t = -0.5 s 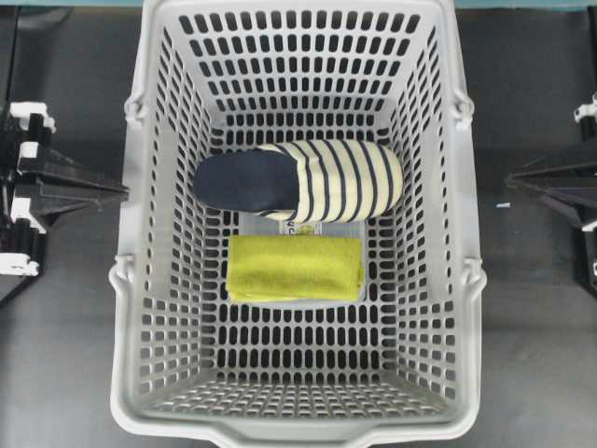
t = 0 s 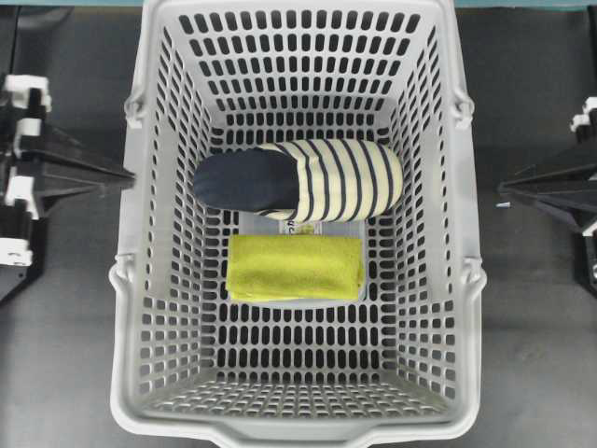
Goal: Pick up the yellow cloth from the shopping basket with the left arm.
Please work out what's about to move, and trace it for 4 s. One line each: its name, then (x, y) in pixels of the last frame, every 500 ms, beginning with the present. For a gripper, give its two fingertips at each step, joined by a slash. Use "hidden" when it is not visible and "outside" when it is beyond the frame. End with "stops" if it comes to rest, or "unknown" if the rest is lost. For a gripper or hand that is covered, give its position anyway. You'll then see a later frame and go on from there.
yellow cloth: (295, 268) (295, 268) (295, 268) (295, 268) (295, 269) (298, 253) (300, 236) stops
left gripper: (135, 175)/(134, 182) (201, 181)/(197, 218) (266, 188)/(261, 255) (284, 228)/(279, 292) (282, 251)/(280, 278) (281, 236)/(280, 252) (281, 217)/(280, 229) stops
right gripper: (498, 185)/(498, 190) (502, 168)/(504, 198) (505, 151)/(511, 206) (506, 149)/(512, 208) (506, 150)/(512, 208) (508, 150)/(515, 208) (512, 149)/(518, 207) (514, 149)/(521, 207) (516, 149)/(523, 207)

